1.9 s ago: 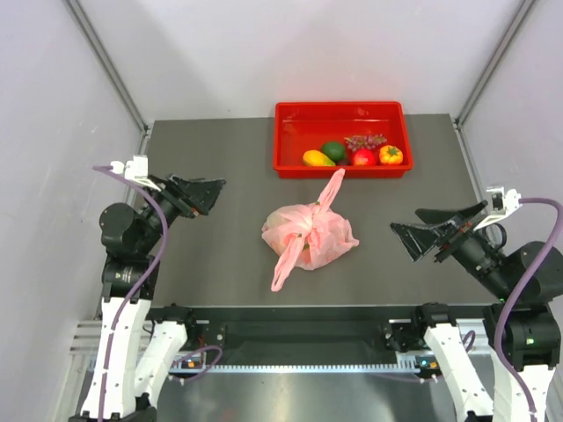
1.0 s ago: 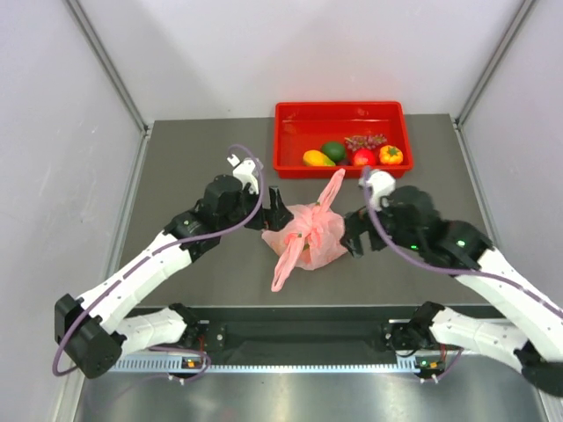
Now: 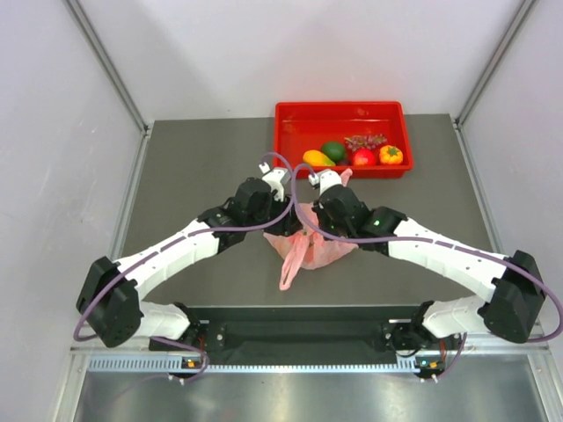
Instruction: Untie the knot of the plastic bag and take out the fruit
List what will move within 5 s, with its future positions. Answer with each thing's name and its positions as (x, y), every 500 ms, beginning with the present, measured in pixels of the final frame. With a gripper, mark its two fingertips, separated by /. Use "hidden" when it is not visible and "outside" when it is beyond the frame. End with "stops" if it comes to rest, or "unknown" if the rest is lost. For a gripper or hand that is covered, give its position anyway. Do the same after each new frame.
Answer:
pink plastic bag: (310, 235) (309, 236) (308, 231) (306, 233) (304, 235) (302, 231) (304, 229) (308, 232) (311, 232) (311, 228) (291, 200)
robot's left gripper: (290, 223)/(301, 226) (287, 219)/(287, 219) (244, 214)/(255, 214) (258, 210)/(284, 211) (267, 226)/(295, 232) (250, 217)/(250, 217) (260, 220)/(260, 220) (278, 222)/(278, 222) (270, 219)/(270, 219) (261, 216)/(261, 216) (255, 166)/(255, 166)
robot's right gripper: (320, 225)/(322, 224) (329, 226)/(329, 226) (360, 225)/(360, 225) (351, 229)/(351, 229) (346, 232)/(346, 232) (361, 224)/(363, 224) (354, 214)/(384, 210) (312, 216)/(344, 203) (356, 224)/(385, 216) (387, 222)/(387, 222) (349, 204)/(350, 204)

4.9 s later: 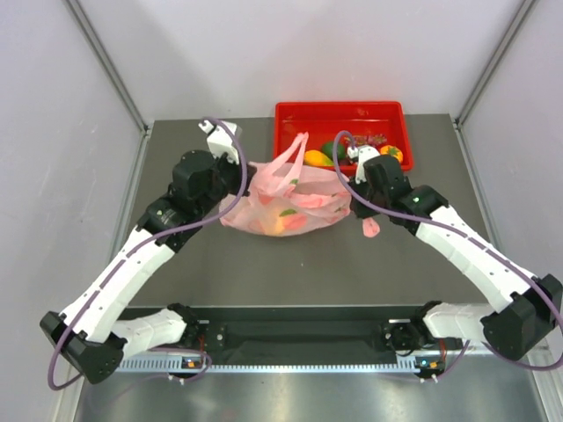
pink plastic bag: (289, 195) (296, 214) (300, 223) (297, 225) (295, 226) (294, 226) (294, 225) (289, 231) (285, 232) (286, 233) (294, 233)
red chili pepper: hidden hidden hidden hidden hidden hidden (304, 212) (295, 221) (297, 219) (299, 218) hidden
robot's left gripper: (254, 168)/(254, 168) (257, 233)/(257, 233) (255, 242)/(276, 253) (268, 186)/(293, 202) (292, 201)/(313, 223) (291, 209)/(303, 221) (296, 210)/(296, 210) (298, 213)/(298, 213) (297, 214)/(297, 214) (287, 201)/(287, 201) (262, 185)/(262, 185)
robot's right gripper: (352, 206)/(352, 206) (348, 219)/(352, 217) (351, 223)/(375, 216) (342, 206)/(372, 197) (344, 202)/(372, 191) (340, 230)/(362, 218) (324, 228)/(341, 221) (313, 210)/(337, 214) (296, 217)/(321, 224) (315, 245)/(315, 245) (343, 270)/(349, 270)

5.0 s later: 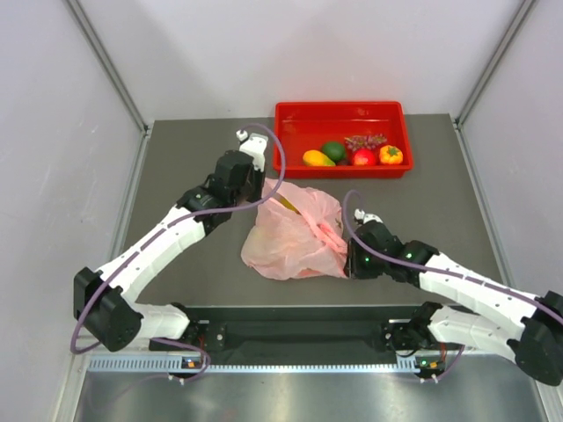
pink plastic bag: (295, 233) (293, 232) (282, 211) (290, 238) (285, 242) (282, 238) (289, 234) (296, 232) stops
round yellow fruit: hidden hidden hidden (271, 244) (272, 240) (274, 241) (279, 244) (284, 244) stops
garlic bulb: hidden hidden hidden (290, 246) (291, 245) (292, 243) (296, 239) (299, 236) (300, 235) hidden hidden
red chili pepper: hidden hidden hidden (290, 232) (290, 232) (294, 229) (300, 225) (302, 221) (302, 217) stops
robot's left gripper: (261, 183)/(261, 183) (275, 177)/(275, 177) (280, 156)/(280, 156) (295, 219)/(295, 219) (290, 212)/(290, 212) (292, 211)/(292, 211) (301, 224)/(301, 224) (303, 213)/(303, 213) (294, 202)/(294, 202) stops
robot's right gripper: (345, 272)/(351, 272) (333, 262)/(355, 252) (336, 225)/(366, 211) (324, 224)/(353, 211) (303, 244)/(327, 229) (315, 235)/(328, 231) (350, 212)/(350, 212) (364, 197)/(387, 191) (363, 197)/(393, 181) (306, 267)/(318, 236) (284, 268)/(297, 237)

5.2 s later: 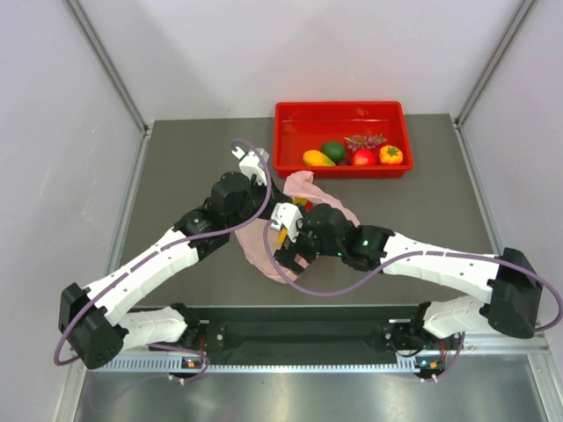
pink plastic bag: (295, 229) (289, 230) (289, 231) (295, 233) (296, 234) (294, 232) (295, 233) (293, 238) (292, 240) (293, 241) (290, 246)
round yellow fruit: (284, 239) (282, 237) (282, 239) (288, 248) (282, 240) (281, 242) (289, 249) (291, 254) (289, 257) (285, 261) (284, 263)
orange peach: hidden hidden hidden hidden (283, 220) (282, 218) (285, 224) (285, 226) (284, 228) (283, 231) hidden
robot's left gripper: (291, 200)/(291, 200) (285, 202)/(285, 202) (286, 207)/(286, 207) (289, 203)/(289, 203) (290, 201)/(290, 201) (289, 192)/(289, 192) (289, 194)/(289, 194) (289, 198)/(289, 198) (287, 204)/(287, 204) (285, 211)/(285, 211) (275, 224)/(275, 224)
robot's right gripper: (280, 261)/(293, 230) (276, 258)/(284, 230) (282, 264)/(284, 252) (285, 286)/(285, 286) (239, 303)/(241, 295) (249, 338)/(250, 310) (282, 310)/(289, 271) (297, 274)/(321, 247) (308, 244)/(308, 244) (280, 259)/(295, 247) (278, 261)/(302, 245)

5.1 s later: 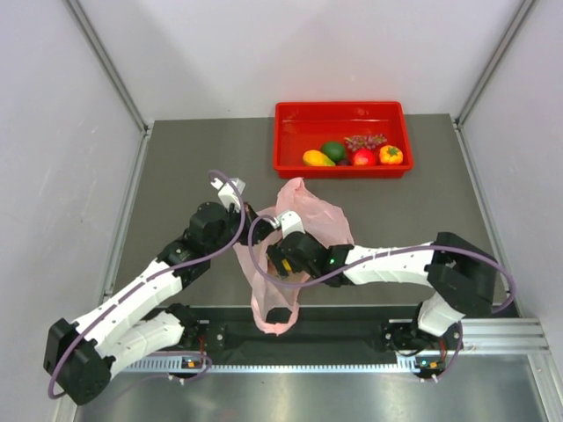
round yellow fruit: (284, 263) (285, 262) (303, 229) (326, 188) (360, 136) (369, 132) (363, 136) stops
robot's right gripper: (278, 261)/(302, 244) (277, 260)/(298, 246) (291, 289)/(299, 265) (325, 167)/(349, 157) (353, 129)/(377, 129) (361, 117)/(390, 118) (348, 155)/(367, 148) (303, 249)/(303, 249) (289, 250)/(301, 239) (294, 239)/(308, 229) (296, 242)/(303, 237)

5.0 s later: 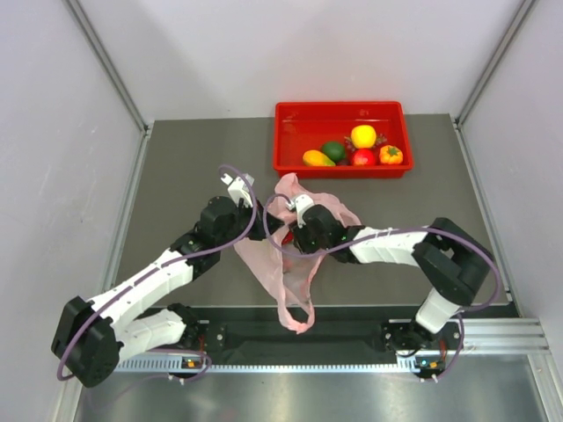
pink plastic bag: (294, 244) (292, 244) (294, 242) (297, 241) (296, 241) (293, 243) (290, 244) (286, 246) (282, 249) (275, 248) (272, 248)
garlic bulb: hidden (310, 256) hidden hidden (387, 141) (390, 144) stops
robot's left gripper: (282, 222)/(282, 222) (282, 221)/(282, 221) (283, 223)/(283, 223) (283, 223)/(283, 223) (283, 223)/(283, 223) (281, 223)/(281, 223) (273, 226)/(273, 226) (264, 227)/(264, 227) (262, 227)/(262, 227) (261, 229)/(261, 229) (263, 232)/(263, 232)
robot's right gripper: (296, 242)/(303, 237) (302, 262)/(306, 254) (350, 145)/(360, 143) (380, 124)/(388, 125) (370, 129)/(398, 133) (331, 198)/(341, 191) (294, 262)/(295, 261) (269, 261)/(289, 246) (252, 252)/(275, 236) (241, 247)/(265, 232) (256, 233)/(258, 231)

